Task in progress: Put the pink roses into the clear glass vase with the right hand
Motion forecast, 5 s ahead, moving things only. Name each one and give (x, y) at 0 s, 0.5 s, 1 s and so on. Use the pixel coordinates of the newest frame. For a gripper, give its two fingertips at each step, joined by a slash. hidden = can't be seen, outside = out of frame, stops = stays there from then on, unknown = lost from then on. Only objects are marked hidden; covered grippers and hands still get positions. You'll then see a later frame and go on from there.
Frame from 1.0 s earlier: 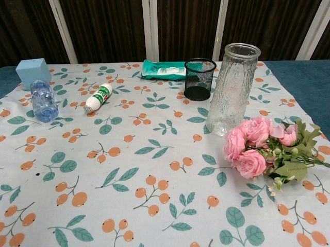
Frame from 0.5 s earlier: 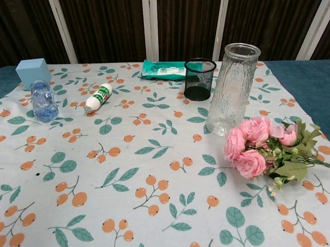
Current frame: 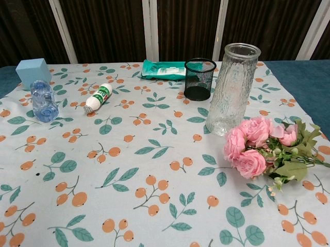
pink rose bouquet: (272, 151) (272, 151) (270, 151) (276, 158) (300, 82) hidden (285, 10) (263, 5) (268, 7) (268, 14) (261, 17)
gripper with orange fingertips: outside (291, 179)/(261, 115) (269, 174)/(249, 121) (265, 167)/(254, 138) (292, 92)/(284, 75) outside outside outside outside outside outside

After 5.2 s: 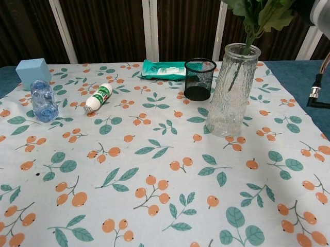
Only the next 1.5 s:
pink rose bouquet: (257, 18) (250, 28) (246, 31) (241, 32)

